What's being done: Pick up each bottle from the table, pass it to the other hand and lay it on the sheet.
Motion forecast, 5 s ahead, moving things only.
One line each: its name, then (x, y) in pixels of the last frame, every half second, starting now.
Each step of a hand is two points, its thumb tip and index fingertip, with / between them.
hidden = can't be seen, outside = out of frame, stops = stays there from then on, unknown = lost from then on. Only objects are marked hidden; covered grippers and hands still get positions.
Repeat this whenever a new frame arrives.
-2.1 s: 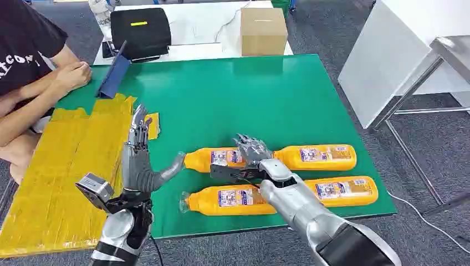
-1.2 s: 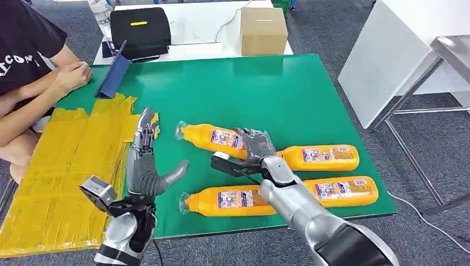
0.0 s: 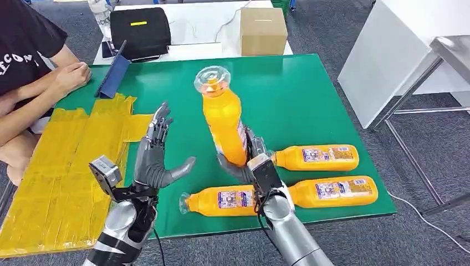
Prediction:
orange detergent bottle: (225, 123) (205, 138) (188, 149) (180, 151) (173, 154) (163, 151) (124, 153) (93, 162) (92, 162) (101, 157) (109, 158)
left robot hand: (193, 159)/(165, 104) (200, 163)/(170, 110) (204, 167)/(186, 109) (197, 162)/(184, 114) (184, 157)/(168, 123) (178, 152)/(157, 121) (151, 156)/(144, 129) (125, 169)/(129, 144) (122, 170)/(123, 146) (129, 166)/(128, 141) (142, 173)/(134, 142)
right robot hand: (219, 154)/(246, 128) (205, 168)/(222, 130) (195, 179)/(204, 138) (190, 181)/(197, 141) (186, 184)/(192, 145) (190, 180)/(206, 132) (209, 180)/(233, 117) (225, 181)/(250, 115) (227, 187)/(245, 125) (223, 198)/(225, 142) (221, 213)/(213, 166)
human hand on the left: (81, 64)/(90, 68) (81, 64)/(90, 68) (81, 64)/(90, 68) (81, 64)/(90, 68) (81, 64)/(90, 68) (82, 63)/(90, 68) (81, 64)/(90, 68) (81, 64)/(90, 69) (81, 66)/(89, 70) (79, 68)/(88, 71) (74, 75)/(83, 79)

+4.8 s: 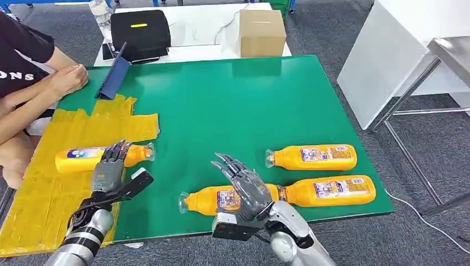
orange detergent bottle: (103, 157) (118, 159) (112, 157) (103, 90) (143, 47) (145, 58) stops
orange detergent bottle: (233, 201) (233, 201) (233, 201) (232, 198) (233, 190) (233, 188) (232, 182) (231, 164) (229, 146) (187, 170) (172, 174)
smartphone: (107, 50) (107, 50) (107, 50) (107, 50) (107, 50) (107, 50) (99, 54) (61, 65) (22, 77) hidden hidden
left robot hand: (132, 168)/(130, 143) (157, 181)/(141, 141) (157, 179)/(133, 135) (153, 184)/(117, 131) (151, 184)/(111, 129) (150, 183)/(111, 128) (155, 183)/(118, 129) (178, 192)/(158, 134) (202, 200)/(198, 140) (199, 194)/(194, 137) (197, 195)/(193, 142)
right robot hand: (219, 210)/(211, 162) (225, 218)/(215, 173) (231, 217)/(222, 174) (238, 217)/(230, 175) (240, 208)/(233, 172) (241, 206)/(233, 173) (239, 202)/(236, 168) (231, 188)/(240, 155) (222, 174)/(245, 143) (196, 200)/(203, 155) (190, 204)/(190, 157)
human hand on the left: (77, 66)/(87, 70) (69, 87)/(76, 93) (90, 135)/(89, 164) (108, 97)/(121, 106) (152, 65)/(161, 71) (137, 67)/(146, 72) (102, 53)/(104, 49) (62, 64)/(68, 66) (21, 74)/(32, 82) (7, 101)/(17, 107) outside
human hand on the right: (9, 107)/(1, 116) outside (9, 107)/(1, 116) (9, 108)/(1, 117) outside outside (13, 105)/(3, 115) (12, 99)/(3, 111) (10, 92)/(2, 107) (11, 105)/(2, 114) (12, 106)/(5, 115)

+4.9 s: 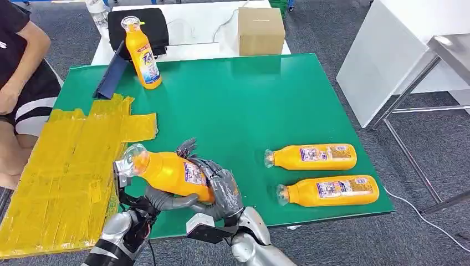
orange detergent bottle: (172, 174) (170, 174) (163, 165) (156, 155) (147, 148) (131, 146) (121, 153) (116, 156) (115, 150) (116, 140) (116, 146)
smartphone: hidden (1, 123) (10, 119) (18, 116) (26, 114) (31, 115) (33, 110) (32, 108) (34, 109) stops
clear water bottle: (102, 20) (102, 20) (102, 20) (102, 20) (102, 20) (102, 20) (102, 20) (102, 20) (101, 18) (81, 20) (1, 68)
left robot hand: (197, 196)/(194, 140) (197, 191)/(192, 154) (189, 179)/(181, 145) (181, 166)/(170, 137) (166, 157)/(159, 131) (142, 154)/(146, 132) (133, 160)/(136, 138) (130, 163)/(130, 138) (131, 163)/(124, 131) (133, 163)/(129, 124) (137, 153)/(120, 114)
right robot hand: (190, 204)/(191, 157) (187, 204)/(187, 157) (189, 200)/(203, 148) (190, 197)/(218, 139) (201, 190)/(242, 128) (224, 176)/(276, 116) (233, 173)/(286, 115) (232, 174)/(283, 115) (230, 175)/(278, 116) (231, 174)/(281, 117) (235, 173)/(285, 118)
human hand on the left: outside (7, 118)/(12, 129) (9, 116)/(16, 127) (11, 114)/(21, 126) (17, 111)/(25, 125) (23, 108)/(28, 123) (23, 106)/(29, 120) (20, 106)/(31, 118) (18, 107)/(32, 120) (18, 108)/(32, 120) (21, 105)/(34, 120)
human hand on the right: (13, 104)/(3, 113) (7, 114)/(15, 122) (6, 112)/(13, 117) (5, 109)/(11, 113) (5, 107)/(13, 109) (8, 104)/(19, 108) (9, 103)/(20, 106) (39, 50)/(44, 43) (90, 15)/(87, 2) (77, 21)/(72, 10) (12, 55)/(2, 66)

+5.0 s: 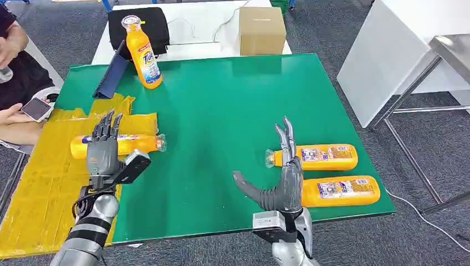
orange detergent bottle: (116, 146) (116, 149) (115, 152) (115, 152) (115, 153) (115, 153) (114, 151) (110, 148) (106, 145) (90, 126) (82, 100)
orange detergent bottle: (314, 157) (314, 157) (314, 157) (314, 157) (314, 157) (313, 156) (308, 150) (297, 136) (286, 122) (231, 131) (209, 138)
clear water bottle: (1, 68) (1, 70) (0, 72) (0, 72) (1, 67) (39, 48) (94, 27) (96, 28) stops
left robot hand: (137, 153)/(120, 114) (139, 156)/(104, 111) (140, 158)/(90, 110) (140, 157)/(91, 110) (142, 157)/(95, 111) (146, 159)/(100, 111) (154, 163)/(113, 112) (171, 171)/(140, 116) (188, 179)/(167, 120) (201, 175)/(187, 114) (203, 171)/(188, 116)
right robot hand: (235, 173)/(285, 118) (272, 173)/(297, 125) (304, 173)/(309, 131) (313, 173)/(320, 133) (320, 172)/(326, 136) (324, 169)/(325, 138) (317, 164)/(320, 138) (299, 156)/(311, 130) (281, 149)/(303, 123) (228, 163)/(249, 136) (208, 173)/(227, 144)
human hand on the right: (12, 55)/(2, 66) (9, 55)/(1, 62) (7, 54)/(0, 59) (6, 53)/(0, 58) (10, 52)/(2, 60) (43, 44)/(37, 43) (87, 48)/(89, 33) (85, 89)/(94, 76) (83, 130)/(100, 118) (69, 122)/(100, 114) (60, 94)/(88, 91)

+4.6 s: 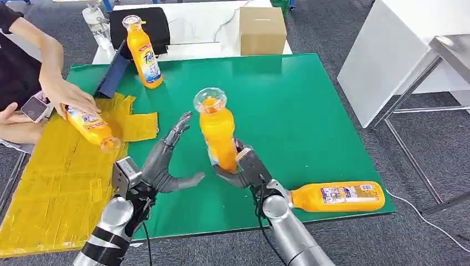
orange detergent bottle: (87, 122) (81, 95) (76, 68) (71, 46) stops
orange detergent bottle: (218, 134) (207, 139) (195, 144) (178, 147) (138, 143) (99, 138) (97, 145) (104, 154) (110, 161) stops
smartphone: (35, 109) (36, 109) (37, 109) (38, 109) (37, 108) (35, 107) (35, 108) (34, 108) (34, 109) (33, 107) (47, 93)
left robot hand: (203, 174)/(190, 112) (203, 170)/(188, 117) (203, 166)/(185, 121) (196, 161)/(178, 124) (159, 153)/(152, 121) (121, 145)/(125, 118) (121, 149)/(124, 123) (130, 157)/(129, 131) (137, 163)/(133, 137) (138, 163)/(131, 137) (148, 166)/(126, 131)
right robot hand: (215, 168)/(236, 140) (207, 174)/(225, 145) (198, 181)/(214, 150) (195, 184)/(210, 149) (216, 176)/(236, 129) (237, 168)/(263, 108) (241, 169)/(267, 108) (241, 172)/(266, 112) (241, 174)/(265, 116) (241, 176)/(265, 118) (246, 177)/(260, 128)
human hand on the left: (16, 104)/(32, 120) (21, 105)/(33, 120) (26, 106)/(35, 119) (29, 107)/(37, 119) (27, 109)/(39, 118) (25, 112)/(42, 117) (23, 113)/(43, 116) (22, 113)/(43, 116) (21, 114)/(43, 115) (21, 113)/(43, 114) (27, 100)/(48, 104)
human hand on the right: (65, 118)/(100, 111) (58, 89)/(85, 87) (51, 60)/(70, 62) (44, 42)/(57, 47) (38, 67)/(48, 69) (31, 93)/(40, 92) (30, 98)/(38, 97) (30, 99)/(37, 97) (29, 102)/(36, 98) (27, 99)/(36, 98) (34, 88)/(46, 85)

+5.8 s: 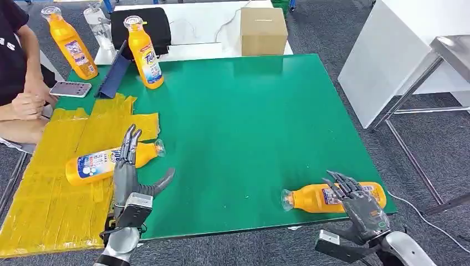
orange detergent bottle: (112, 162) (112, 162) (112, 162) (112, 162) (112, 162) (109, 159) (91, 137) (74, 85) stops
orange detergent bottle: (336, 198) (336, 198) (336, 198) (336, 198) (336, 197) (336, 197) (335, 199) (335, 203) (329, 198) (300, 174) (271, 150)
left robot hand: (173, 170)/(134, 126) (173, 170)/(134, 126) (173, 170)/(133, 126) (174, 170)/(133, 126) (175, 170)/(134, 126) (175, 170)/(134, 126) (176, 170)/(135, 126) (176, 170)/(137, 126) (180, 173)/(143, 128) (197, 189)/(174, 137) (215, 204)/(206, 146)
right robot hand: (326, 224)/(324, 179) (331, 227)/(330, 180) (339, 226)/(339, 179) (347, 221)/(349, 179) (348, 219)/(349, 181) (348, 217)/(348, 181) (346, 217)/(347, 183) (348, 220)/(349, 187) (339, 215)/(342, 184) (298, 193)/(317, 169) (256, 171)/(292, 154)
human hand on the left: (40, 98)/(44, 105) (52, 86)/(56, 97) (52, 86)/(55, 96) (48, 91)/(56, 98) (54, 105)/(62, 113) (59, 129)/(68, 144) (65, 130)/(74, 150) (92, 108)/(101, 116) (89, 109)/(96, 117) (68, 106)/(75, 112) (48, 104)/(54, 108)
human hand on the right: (43, 98)/(55, 102) (38, 99)/(51, 107) (38, 99)/(51, 107) (38, 100)/(51, 108) (35, 106)/(52, 110) (32, 114)/(53, 111) (31, 115)/(52, 112) (29, 115)/(51, 112) (29, 115)/(50, 112) (29, 113)/(49, 112) (28, 111)/(48, 111)

